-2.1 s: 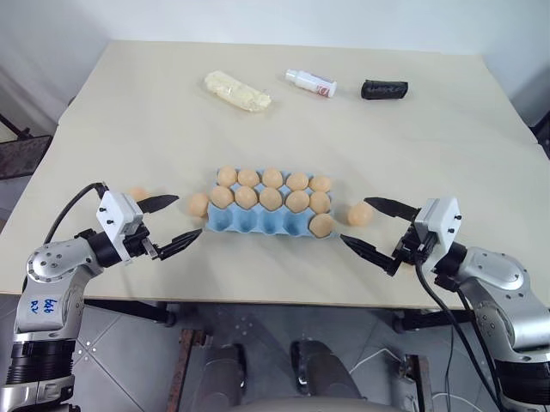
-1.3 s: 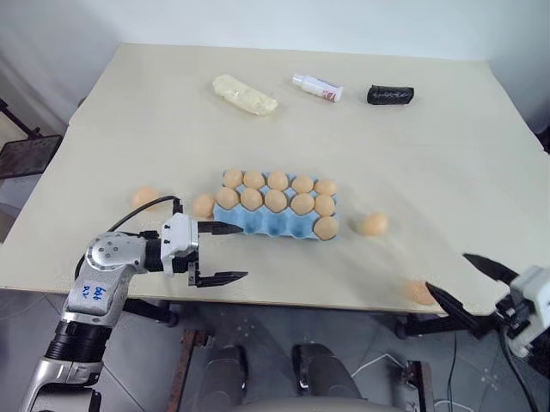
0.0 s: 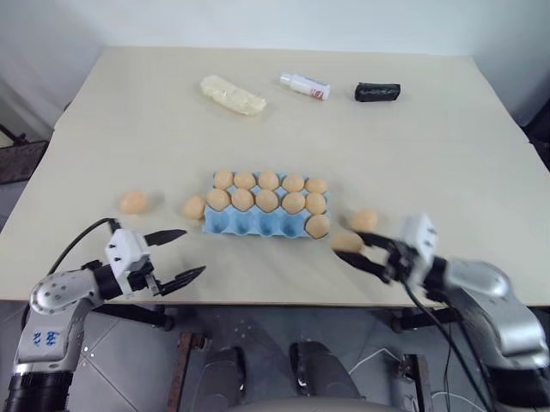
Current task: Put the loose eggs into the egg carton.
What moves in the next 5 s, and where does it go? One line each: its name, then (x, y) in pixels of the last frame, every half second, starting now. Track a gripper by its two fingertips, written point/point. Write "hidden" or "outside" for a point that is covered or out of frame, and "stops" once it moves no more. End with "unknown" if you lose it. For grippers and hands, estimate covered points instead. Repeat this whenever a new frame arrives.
brown egg: (346, 243) (295, 213) (303, 226) (294, 225) (295, 226) (291, 225) (295, 226) stops
brown egg: (363, 221) (369, 222) (376, 226) (368, 223) (370, 223) (360, 217) (318, 221) (275, 226) stops
brown egg: (194, 208) (198, 206) (208, 204) (200, 206) (200, 207) (195, 207) (199, 206) (203, 206) (203, 205) (203, 212) (199, 206)
brown egg: (134, 203) (138, 199) (149, 196) (141, 201) (142, 201) (135, 202) (138, 201) (141, 199) (143, 198) (142, 200) hidden
left gripper: (187, 232)/(206, 266) (162, 227)/(189, 255) (191, 218)/(213, 251) (235, 211)/(249, 249) (228, 212)/(243, 248) (210, 213)/(231, 248) (192, 221)/(215, 253) (173, 228)/(198, 259) (140, 228)/(174, 245) (191, 172)/(221, 187) (181, 188)/(210, 204)
right gripper: (354, 233)/(333, 250) (294, 200)/(282, 223) (361, 206)/(339, 241) (427, 232)/(394, 258) (388, 204)/(362, 227) (367, 206)/(348, 225) (330, 204)/(314, 233) (292, 201)/(280, 242) (336, 222)/(321, 267) (333, 222)/(316, 266) (332, 217)/(314, 261)

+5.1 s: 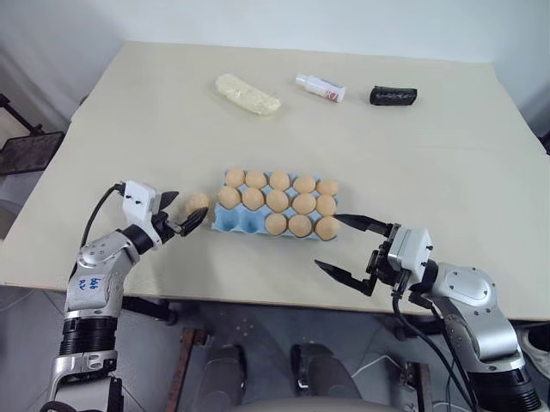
brown egg: (198, 204) (197, 187) (194, 176) (195, 165) (195, 156) (196, 155) (192, 158) (203, 170) (239, 202) (251, 218) (254, 218)
left gripper: (180, 191)/(208, 207) (190, 195)/(213, 206) (198, 199)/(208, 203) (193, 182)/(210, 185) (188, 153)/(213, 152) (186, 154)/(211, 152) (189, 150)/(209, 155) (209, 152)/(222, 174) (243, 177)/(252, 210) (188, 191)/(211, 219) (99, 207)/(139, 219)
right gripper: (332, 215)/(314, 260) (330, 215)/(312, 259) (327, 215)/(308, 260) (327, 215)/(309, 259) (327, 215)/(309, 259) (329, 214)/(310, 256) (335, 215)/(315, 257) (343, 218)/(322, 259) (344, 217)/(322, 258) (330, 214)/(311, 256) (312, 209)/(298, 254)

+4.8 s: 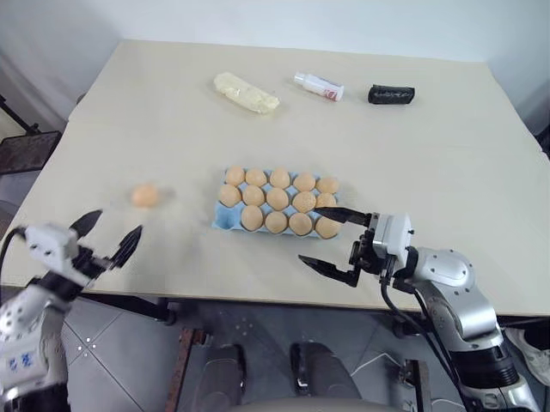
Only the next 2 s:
brown egg: (145, 196) (151, 193) (149, 195) (183, 186) (229, 212)
left gripper: (102, 210)/(142, 225) (94, 203)/(135, 209) (137, 189)/(174, 194) (179, 175)/(199, 185) (233, 192)/(243, 218)

